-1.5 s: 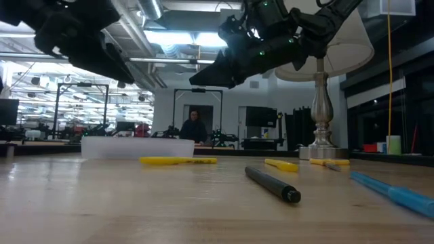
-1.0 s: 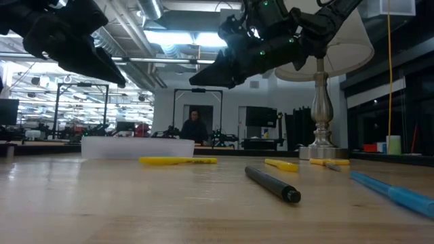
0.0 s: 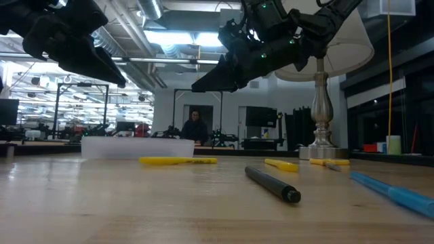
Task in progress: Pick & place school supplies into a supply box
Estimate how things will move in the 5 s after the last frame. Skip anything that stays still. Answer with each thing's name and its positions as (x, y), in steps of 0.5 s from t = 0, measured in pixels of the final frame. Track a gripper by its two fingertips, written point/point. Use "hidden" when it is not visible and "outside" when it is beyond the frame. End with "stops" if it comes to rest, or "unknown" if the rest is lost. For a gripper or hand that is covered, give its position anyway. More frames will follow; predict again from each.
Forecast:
robot's left gripper: (125, 82)/(122, 81) (125, 82)/(122, 81) (125, 82)/(122, 81) (131, 73)/(127, 73) (132, 70)/(129, 70) stops
robot's right gripper: (193, 88)/(193, 88) (196, 95)/(196, 95) (223, 130)/(223, 130) (267, 116)/(268, 116) (301, 104)/(301, 104) (318, 112)/(318, 111) (317, 114)/(315, 113) (325, 120)/(324, 119) (327, 129)/(321, 128) (337, 140)/(323, 137) (334, 149)/(319, 144)

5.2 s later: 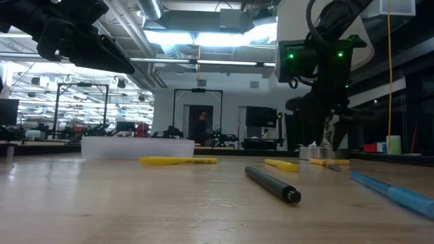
yellow-handled scissors: (330, 163) (330, 163) (330, 163) (331, 163) (328, 163) (330, 156) (329, 149) (320, 135) (284, 101) (232, 61) (205, 40)
robot's left gripper: (134, 71)/(132, 71) (134, 71)/(132, 71) (134, 71)/(132, 71) (134, 71)/(132, 71) (134, 71)/(132, 71) (134, 71)/(132, 71) (134, 71)/(132, 71) (135, 71)/(133, 72) (135, 71)/(133, 72) (140, 56)/(138, 54) (157, 50)/(157, 48)
robot's right gripper: (334, 150)/(320, 145) (332, 152)/(317, 147) (337, 161)/(321, 157) (338, 166)/(322, 163) (337, 167)/(331, 165) (340, 157)/(338, 156) (338, 145)/(336, 144) (340, 140)/(339, 140) (302, 115)/(301, 115) (239, 76)/(239, 76) (206, 50)/(206, 50)

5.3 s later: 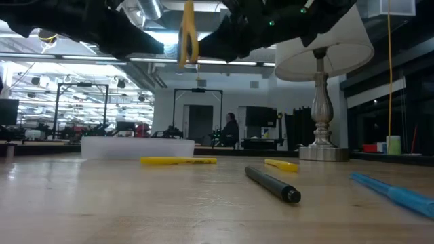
yellow-handled scissors: (189, 28) (186, 18) (185, 15) (185, 19) (183, 24) (170, 42) (145, 79) (134, 100) (128, 115) (127, 126) (125, 136)
robot's left gripper: (164, 50)/(164, 46) (166, 44)/(166, 38) (178, 45)/(178, 38) (179, 49)/(180, 48) (179, 50)/(179, 50) (166, 60)/(166, 60) (131, 96)/(131, 96) (114, 105)/(114, 105) (103, 125)/(103, 125) (100, 133)/(101, 133) (100, 134)/(100, 134)
robot's right gripper: (189, 51)/(189, 52) (185, 43)/(185, 43) (183, 35)/(183, 36) (183, 42)/(183, 42) (182, 44)/(181, 47) (193, 41)/(193, 46) (190, 62)/(189, 62) (180, 56)/(180, 56) (178, 44)/(178, 44) stops

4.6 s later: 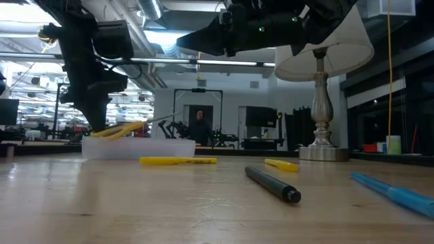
yellow-handled scissors: (126, 128) (125, 137) (123, 147) (123, 150) stops
robot's left gripper: (100, 134)/(101, 134) (100, 134)/(100, 134) (99, 134)/(101, 134) (100, 133)/(102, 133) (126, 98)/(126, 98) (122, 70)/(122, 70) (102, 75)/(102, 75) (94, 70)/(93, 70) (90, 58)/(89, 57) (43, 45)/(42, 44) (0, 39)/outside
robot's right gripper: (178, 43)/(178, 43) (178, 43)/(178, 43) (178, 42)/(178, 42) (178, 42)/(178, 42) (178, 43)/(178, 43) (178, 45)/(178, 45) (177, 44)/(177, 44) (178, 49)/(178, 49) (180, 54)/(180, 54) (179, 53)/(179, 54) (178, 49)/(178, 50)

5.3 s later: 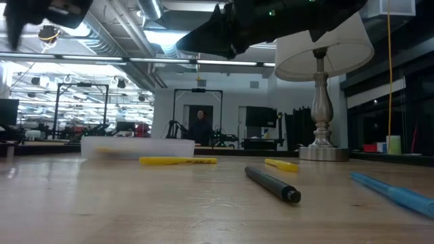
yellow pencil: hidden hidden hidden hidden hidden hidden hidden hidden (72, 45) (116, 49) (136, 56)
robot's left gripper: (11, 46)/outside outside outside outside outside outside outside outside (79, 59)/(78, 59) (115, 61)/(114, 61) (135, 65)/(134, 65)
robot's right gripper: (178, 46)/(178, 46) (177, 43)/(177, 44) (175, 31)/(175, 32) (176, 33)/(176, 33) (174, 25)/(174, 25) (173, 20)/(173, 20) (172, 12)/(172, 13) outside outside outside outside

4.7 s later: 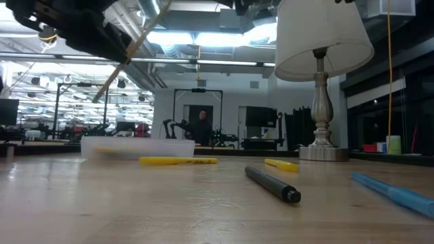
yellow pencil: (133, 51) (139, 60) (145, 67) (144, 78) (142, 93) (142, 112) (142, 128) (142, 141) (142, 152) stops
robot's left gripper: (128, 61)/(127, 60) (137, 69)/(137, 69) (143, 71)/(142, 71) (145, 76)/(145, 76) (138, 96)/(138, 96) (140, 115)/(140, 115) (141, 129)/(141, 129) (138, 138)/(138, 139) (138, 137)/(138, 139) (163, 94)/(162, 95) (160, 55)/(160, 55)
robot's right gripper: outside (199, 14)/(199, 14) (254, 22)/(253, 23) (264, 14)/(264, 14) (263, 8)/(263, 9) (261, 12)/(261, 12) (261, 12)/(261, 13) (261, 13)/(261, 13) (261, 14)/(261, 15) (264, 36)/(264, 37) (270, 54)/(270, 54)

